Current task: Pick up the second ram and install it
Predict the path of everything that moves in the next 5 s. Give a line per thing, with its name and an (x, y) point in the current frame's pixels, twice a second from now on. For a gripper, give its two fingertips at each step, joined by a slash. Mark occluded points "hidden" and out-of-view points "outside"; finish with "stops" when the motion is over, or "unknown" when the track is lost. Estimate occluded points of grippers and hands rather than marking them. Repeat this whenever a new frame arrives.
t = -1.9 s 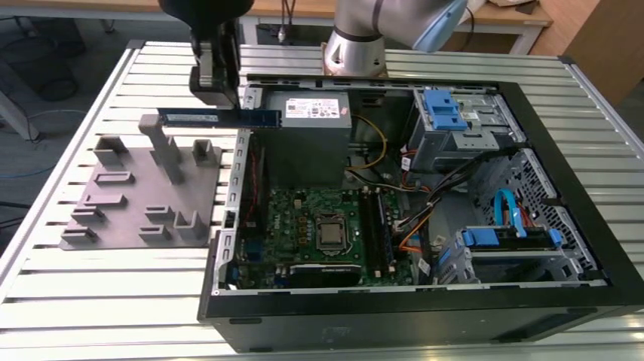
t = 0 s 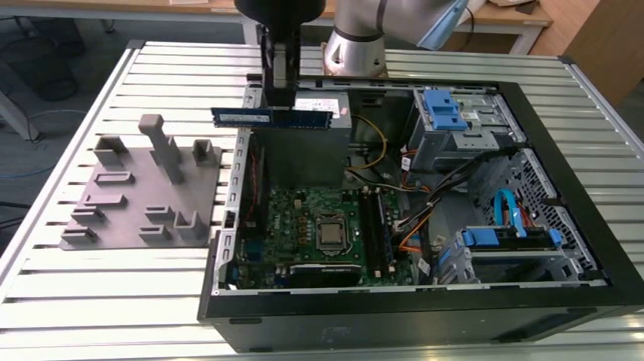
blue RAM stick: (272, 118) (284, 118) (295, 118) (309, 118) (324, 118) (338, 118) (354, 118) (367, 117) (373, 115) (374, 122) (373, 131)
gripper: (281, 117)/(281, 119) (293, 117)/(293, 119) (305, 117)/(305, 120) (318, 118)/(318, 120) (332, 118)/(332, 120) (347, 118)/(347, 120) (363, 118)/(363, 120) (379, 118)/(380, 120) (384, 114)/(384, 116) (382, 115)/(383, 117) (383, 126)/(383, 128)

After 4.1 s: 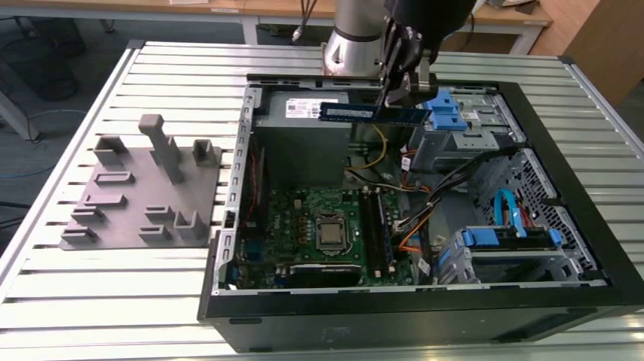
blue RAM stick: (374, 114) (373, 123) (372, 132) (372, 142) (371, 147) (371, 147) (371, 149) (371, 152) (370, 157) (369, 163) (368, 168)
gripper: (383, 113)/(384, 115) (382, 117)/(383, 119) (383, 128)/(383, 131) (382, 139)/(383, 142) (382, 145)/(382, 148) (382, 146)/(382, 148) (382, 146)/(382, 148) (382, 150)/(382, 152) (381, 157)/(381, 159) (380, 162)/(381, 165) (380, 166)/(380, 169)

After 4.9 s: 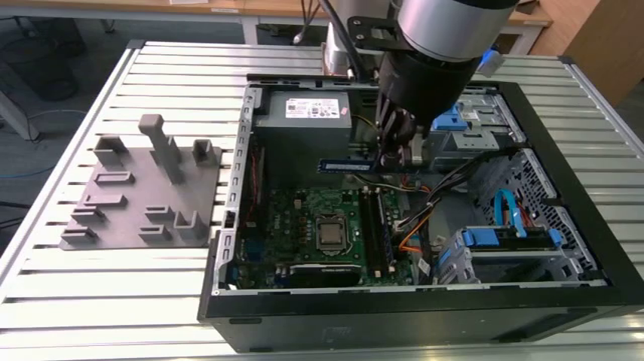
blue RAM stick: (368, 167) (368, 171) (368, 175) (367, 179) (367, 184) (367, 190) (366, 196) (366, 199) stops
gripper: (380, 166)/(380, 168) (379, 170)/(379, 172) (378, 174)/(379, 176) (378, 177)/(378, 180) (377, 182)/(377, 184) (376, 187)/(376, 190) (375, 194)/(376, 197) (374, 199)/(375, 202) stops

